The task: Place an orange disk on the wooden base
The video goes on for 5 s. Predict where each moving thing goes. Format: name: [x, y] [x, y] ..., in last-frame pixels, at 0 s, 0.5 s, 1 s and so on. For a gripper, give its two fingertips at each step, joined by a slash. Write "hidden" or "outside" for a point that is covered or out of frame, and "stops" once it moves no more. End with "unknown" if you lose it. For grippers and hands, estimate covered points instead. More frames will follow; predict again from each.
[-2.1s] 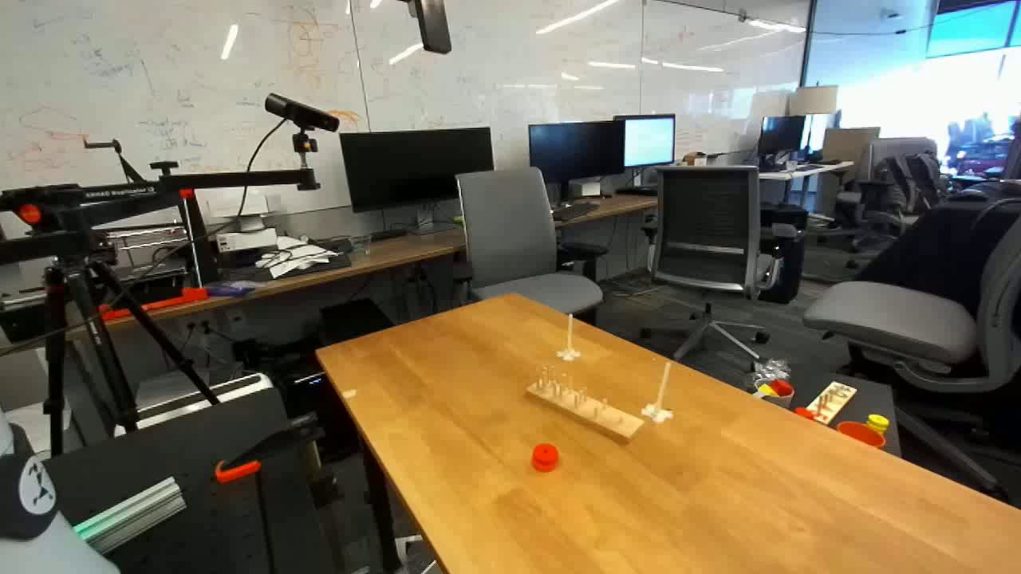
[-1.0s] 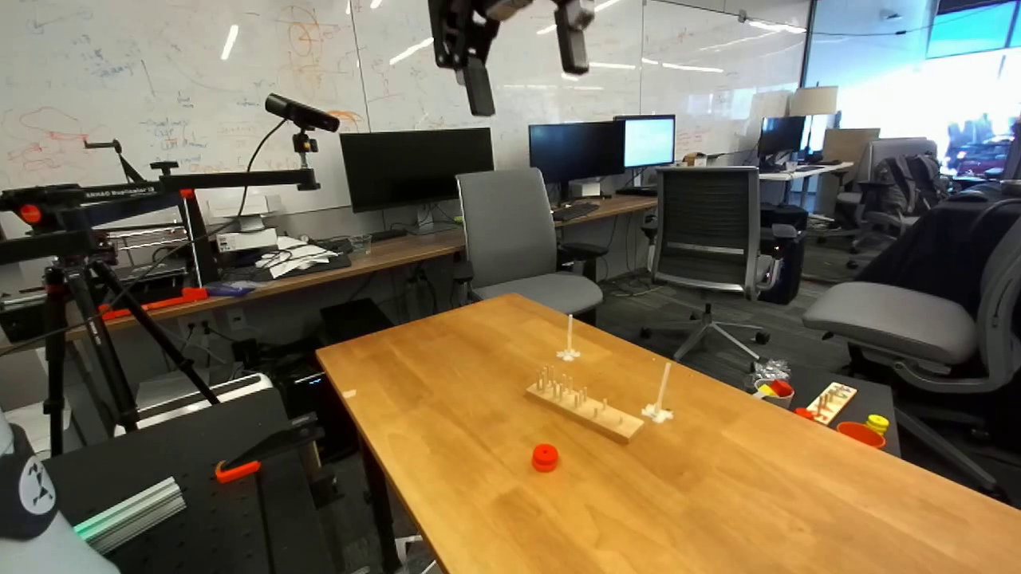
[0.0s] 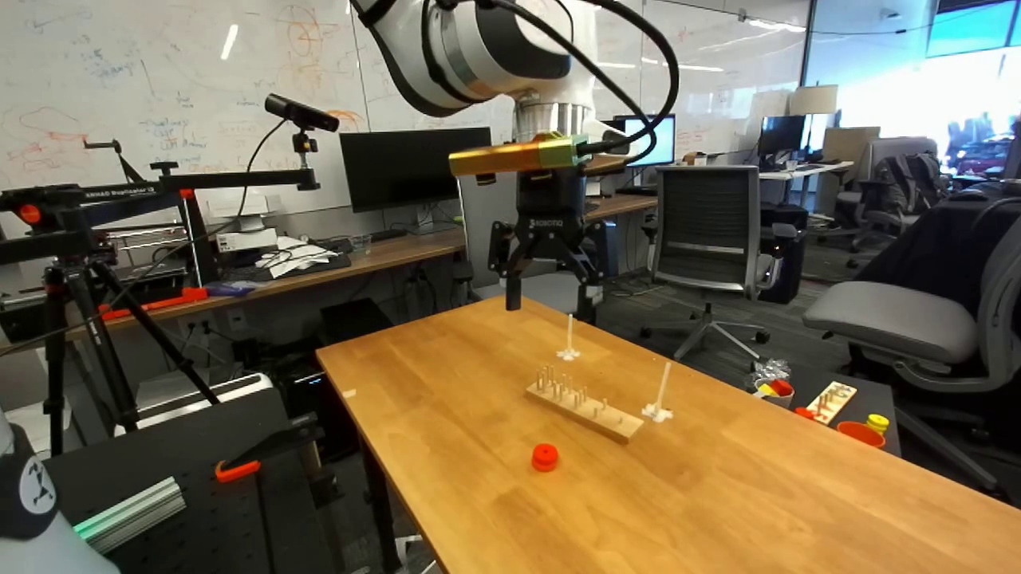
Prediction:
gripper: [584, 320]/[517, 312] [575, 366]/[521, 346] [555, 438]/[510, 408] [559, 457]/[519, 425] [565, 460]/[526, 428] [560, 467]/[527, 438] [551, 466]/[534, 451] [553, 466]/[536, 451] [552, 464]/[535, 450] [552, 455]/[535, 442] [562, 462]/[525, 434]

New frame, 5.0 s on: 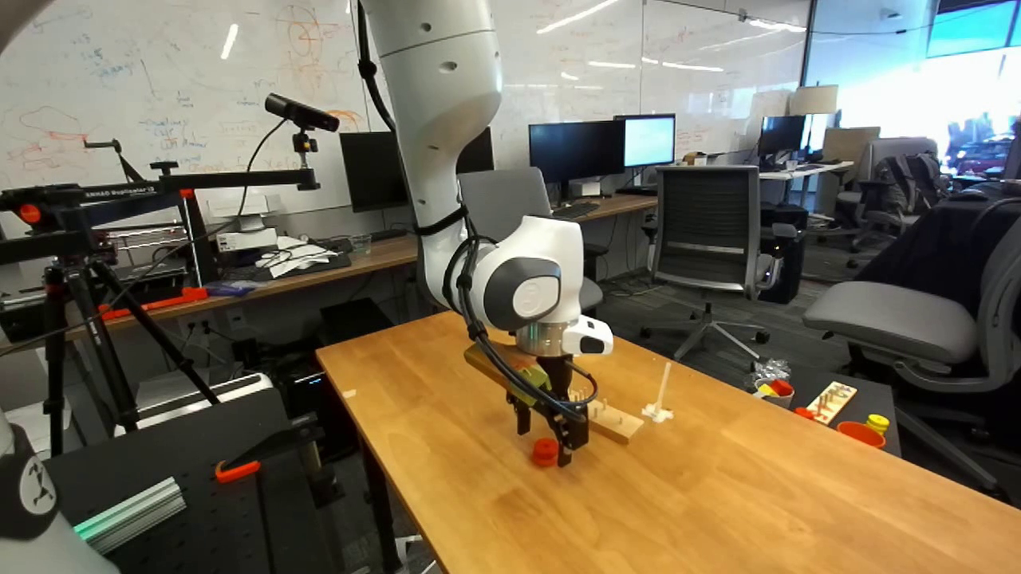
red-orange disk: [546, 448] [556, 454] [566, 460] [576, 466] stops
gripper: [562, 462]/[525, 434] [563, 464]/[525, 435] [559, 467]/[541, 454] [558, 466]/[553, 462] [573, 474]/[557, 462] [568, 451]/[531, 426] [553, 443]/[515, 417] [547, 457]/[509, 429] [553, 463]/[515, 436] [554, 463]/[528, 444] [554, 457]/[536, 445]

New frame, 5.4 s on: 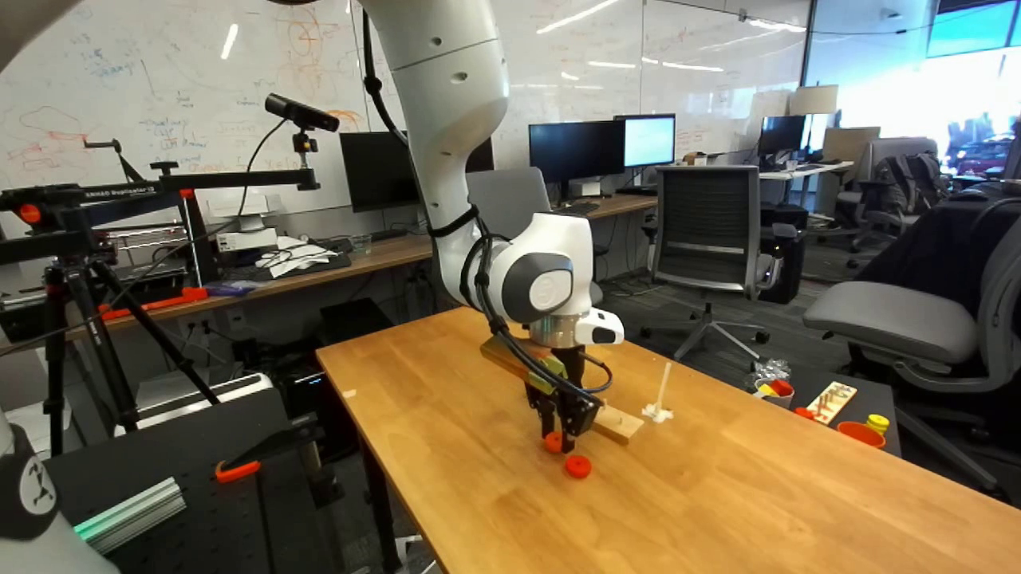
orange disk: [555, 442] [583, 414] [596, 394] [598, 387] [596, 397] [595, 400] stops
gripper: [566, 449]/[548, 437] [596, 422]/[576, 411] [611, 397]/[592, 387] [608, 397]/[590, 388] [606, 408]/[589, 399] stops

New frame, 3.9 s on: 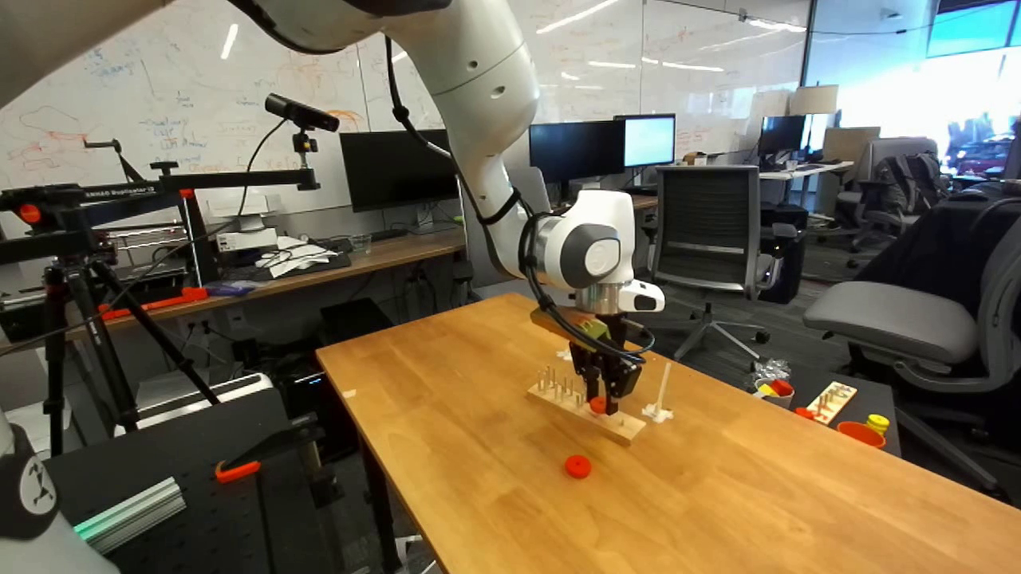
orange disk: [601, 405] [600, 405] [599, 405] [598, 405] [597, 404] [592, 402] [589, 400] [587, 397] [586, 389] [587, 394] [585, 400]
gripper: [611, 412]/[594, 402] [611, 412]/[594, 402] [608, 413]/[591, 402] [609, 413]/[592, 403] [608, 413]/[591, 402] [601, 409]/[585, 399] [598, 408]/[582, 397] [596, 405]/[580, 394] [596, 395]/[580, 385] [596, 402]/[580, 391] [593, 411]/[577, 400]

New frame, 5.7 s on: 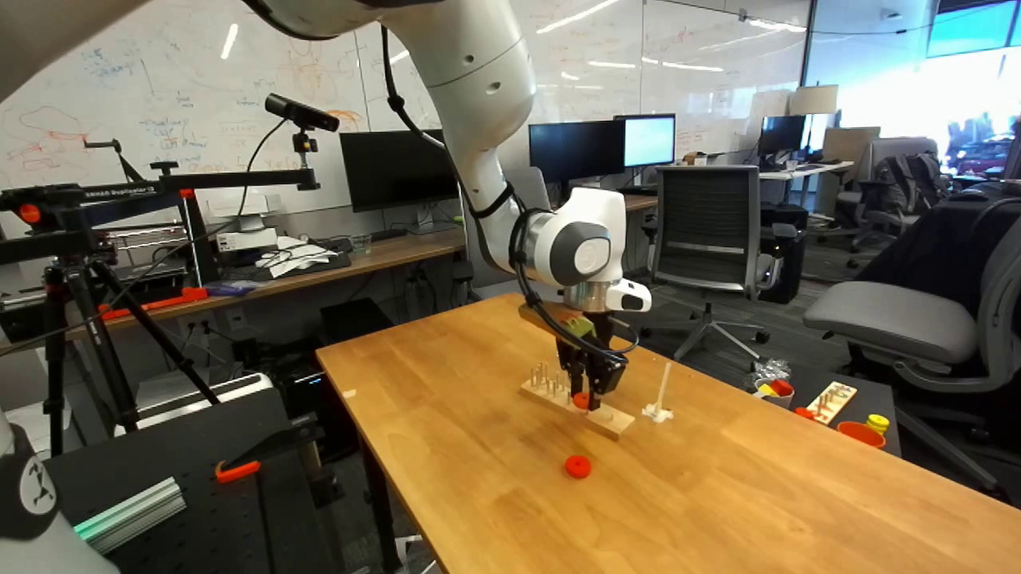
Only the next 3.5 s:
gripper: [594, 408]/[578, 397] [594, 407]/[578, 396] [595, 412]/[579, 401] [595, 411]/[579, 400] [597, 409]/[581, 398] [597, 416]/[581, 405] [601, 424]/[575, 405] [610, 349]/[573, 333]

